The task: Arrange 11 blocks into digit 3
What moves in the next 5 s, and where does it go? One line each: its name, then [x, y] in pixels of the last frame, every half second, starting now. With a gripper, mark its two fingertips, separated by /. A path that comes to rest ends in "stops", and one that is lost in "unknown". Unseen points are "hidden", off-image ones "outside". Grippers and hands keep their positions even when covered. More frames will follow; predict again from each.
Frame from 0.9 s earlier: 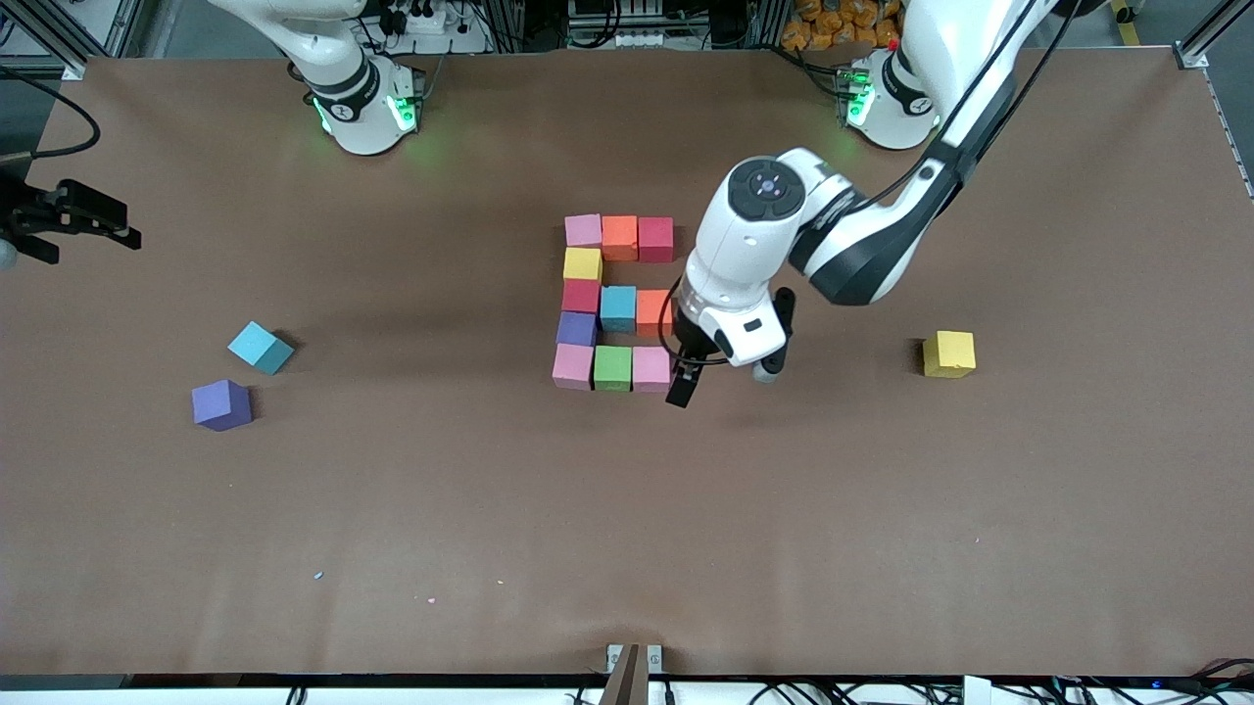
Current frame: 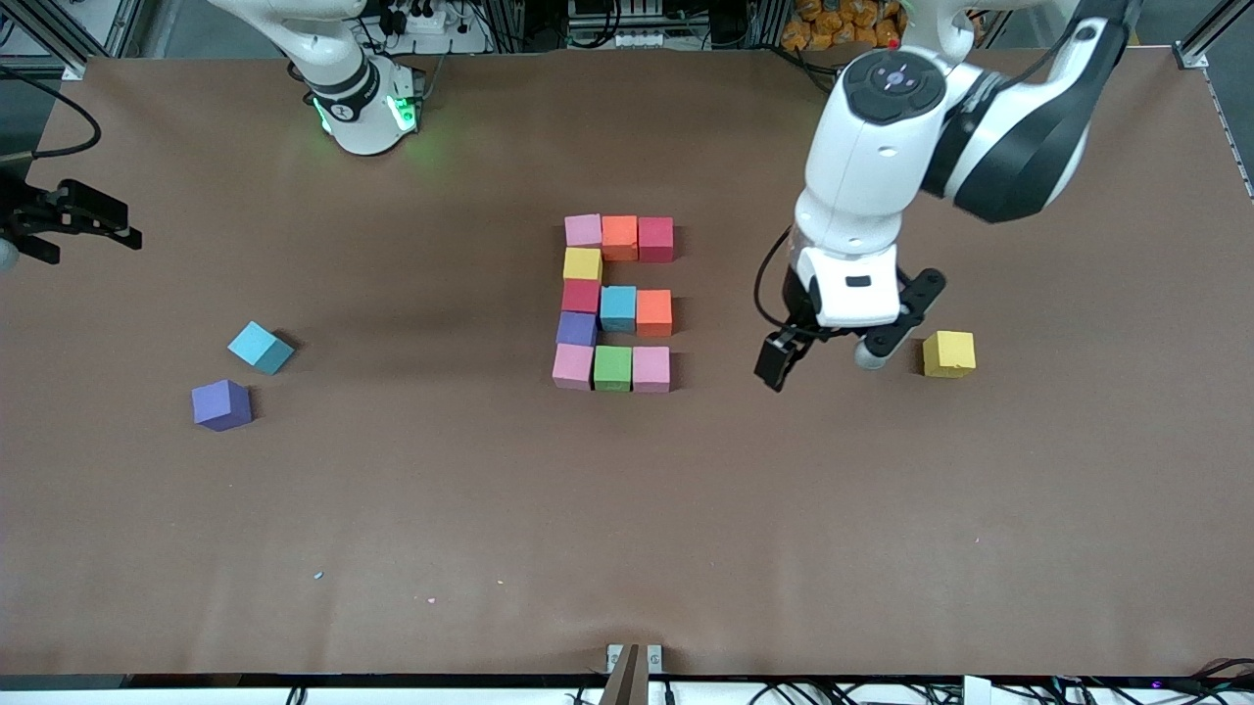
robot's left gripper: [776, 386]/[818, 339] [854, 367]/[910, 324] [923, 362]/[989, 329] [1014, 315]/[1088, 291] [1047, 288]/[1131, 275] [1040, 275]/[1124, 265] [1040, 274]/[1124, 263] [1032, 272]/[1116, 263] [1028, 272]/[1112, 263] [1027, 271]/[1112, 262] [1045, 270]/[1129, 260]

